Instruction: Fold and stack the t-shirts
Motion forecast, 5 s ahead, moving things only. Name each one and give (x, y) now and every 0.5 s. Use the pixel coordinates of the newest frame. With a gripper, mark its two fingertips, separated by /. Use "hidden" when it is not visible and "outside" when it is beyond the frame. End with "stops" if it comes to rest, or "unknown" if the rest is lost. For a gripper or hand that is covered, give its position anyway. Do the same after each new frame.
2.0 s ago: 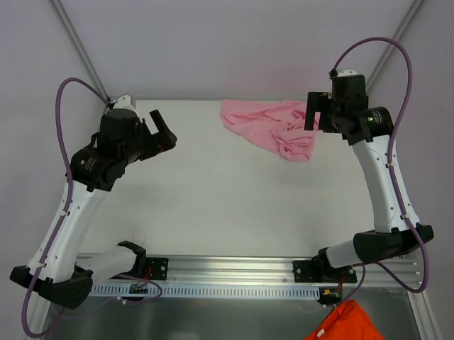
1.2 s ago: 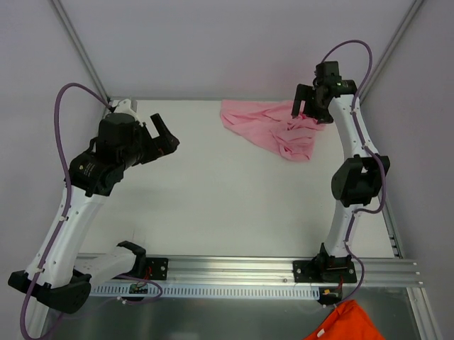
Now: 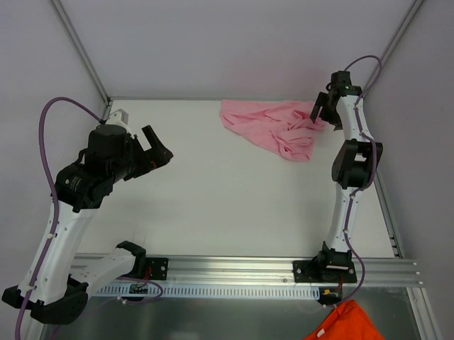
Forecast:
pink t-shirt: (275, 126) (275, 126) (275, 126) (268, 132) (261, 141) stops
robot's left gripper: (145, 164)/(171, 153) (148, 164)/(174, 153) (151, 169)/(177, 157) (166, 162)/(189, 152) (172, 159)/(195, 150) (174, 159)/(197, 151) (171, 160)/(194, 151) (168, 159)/(191, 151) stops
robot's right gripper: (315, 122)/(334, 129) (312, 118)/(329, 125) (316, 123)/(316, 123) (272, 141)/(272, 141) (256, 169)/(277, 165) (262, 175)/(281, 172) (261, 164)/(278, 163) (267, 164)/(283, 164) (266, 163)/(279, 165) (267, 164)/(278, 165) (270, 168)/(277, 169)

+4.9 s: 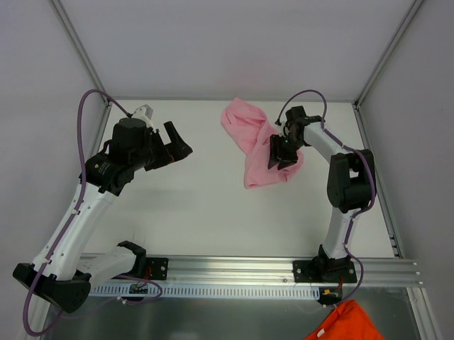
pink t-shirt: (260, 144) (260, 144) (260, 144) (260, 144) (260, 144) (261, 143) (261, 143) (261, 143) (262, 139) (272, 143) (275, 155)
robot's left gripper: (167, 157)/(191, 149) (166, 157)/(190, 149) (170, 158)/(193, 150) (171, 158)/(194, 150) (170, 161)/(193, 153) (169, 163)/(193, 155) (171, 162)/(195, 154) (171, 161)/(195, 153) (179, 161)/(202, 154) (194, 155)/(216, 148) (212, 126)/(233, 119)
robot's right gripper: (269, 167)/(278, 168) (274, 171)/(274, 171) (274, 136)/(284, 136) (275, 171)/(287, 171) (270, 179)/(281, 180) (269, 180)/(275, 180) (268, 166)/(271, 166) (272, 167)/(272, 167) (282, 125)/(282, 125) (307, 115)/(307, 115) (308, 125)/(308, 125)

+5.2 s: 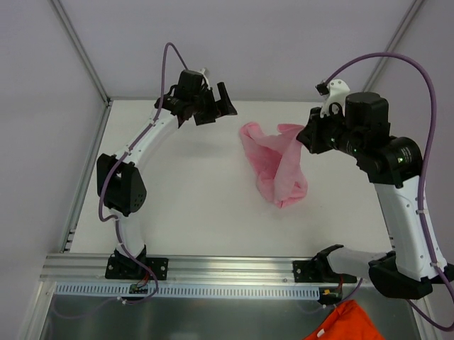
pink t-shirt: (275, 161) (277, 171) (280, 152) (301, 129) (328, 123) (295, 144) (263, 164) (253, 169) stops
robot's left gripper: (216, 120)/(236, 112) (218, 121)/(238, 113) (214, 130)/(234, 123) (222, 136)/(242, 130) (238, 142)/(257, 138) (232, 144)/(251, 140) (230, 136)/(249, 132) (255, 135)/(275, 134) (262, 170)/(281, 174) (248, 172)/(270, 178) (238, 168)/(260, 175)
robot's right gripper: (299, 135)/(299, 135) (292, 131)/(292, 131) (306, 78)/(306, 78) (349, 42)/(349, 42) (351, 28)/(351, 28) (279, 59)/(279, 59) (275, 76)/(275, 76) (287, 88)/(293, 85) (345, 84)/(352, 83) (346, 89)/(350, 89) (338, 91)/(341, 90)

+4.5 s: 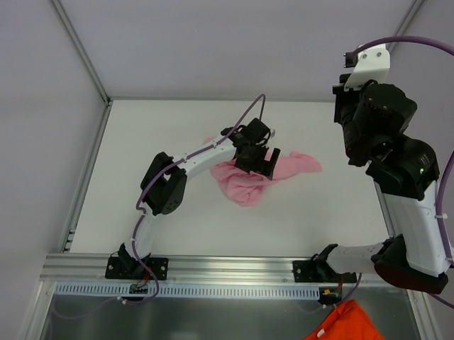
pink t-shirt: (253, 169) (253, 169) (253, 169) (253, 169) (253, 169) (250, 168) (246, 166) (231, 157) (197, 154) (193, 139) (197, 114)
robot's left gripper: (250, 172)/(271, 179) (238, 169)/(260, 176) (236, 168)/(253, 173) (239, 171)/(239, 172) (222, 168)/(242, 175) (222, 170)/(235, 174) (225, 168)/(225, 168) (212, 123)/(213, 123) (187, 104)/(188, 104) (179, 89)/(181, 89) (178, 44)/(180, 44)
robot's right gripper: (349, 88)/(353, 88) (338, 91)/(342, 90) (335, 92)/(338, 91) (342, 95)/(346, 94) (337, 99)/(341, 98) (335, 101)/(338, 100) (324, 115)/(328, 114) (305, 136)/(307, 135) (298, 139)/(299, 139) (288, 143)/(289, 142) (278, 145)/(279, 145)

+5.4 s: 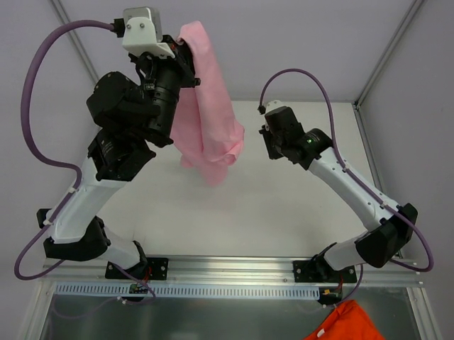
pink t-shirt: (205, 110) (239, 155) (218, 166) (206, 175) (200, 178) stops
robot's left gripper: (187, 38)/(189, 38) (247, 87)/(248, 88) (190, 111)/(191, 111) (176, 124)/(208, 120) (207, 163)/(230, 165) (206, 182)/(226, 186) (209, 188)/(225, 192) (213, 190)/(221, 192) (209, 191)/(216, 193) (208, 188)/(217, 190) (212, 184)/(218, 185)
robot's right gripper: (272, 148)/(273, 148) (277, 146)/(279, 145) (283, 143)/(285, 142) (299, 138)/(301, 138) (304, 135)/(308, 134) (310, 134)/(314, 133) (311, 134)/(315, 133) (309, 134)/(313, 133) (306, 135)/(310, 134) (300, 136)/(304, 135) (299, 137)/(303, 136)

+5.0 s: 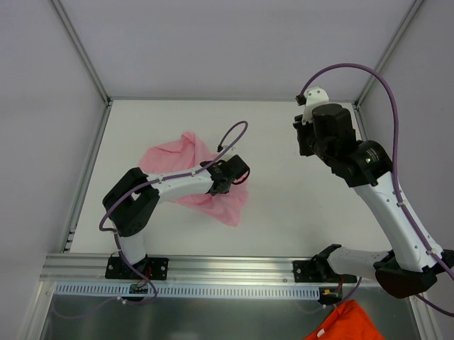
pink t-shirt: (199, 178) (199, 178) (199, 178) (205, 179) (202, 174) (199, 161) (198, 155) (197, 156) (196, 157) stops
robot's left gripper: (212, 184)/(218, 185) (211, 182)/(213, 182) (211, 179)/(212, 179) (209, 114)/(210, 114) (195, 102)/(196, 102) (184, 70)/(185, 70) (182, 87)/(183, 87) (177, 79)/(178, 79) (173, 86)/(174, 86) (171, 92)/(172, 91) (166, 92)/(167, 92)
robot's right gripper: (299, 137)/(303, 136) (299, 137)/(303, 136) (301, 137)/(305, 136) (297, 148)/(300, 146) (284, 161)/(289, 159) (276, 175)/(284, 171) (266, 176)/(274, 173) (255, 180)/(266, 175) (240, 196)/(251, 194) (236, 199)/(246, 197) (234, 203)/(244, 201)

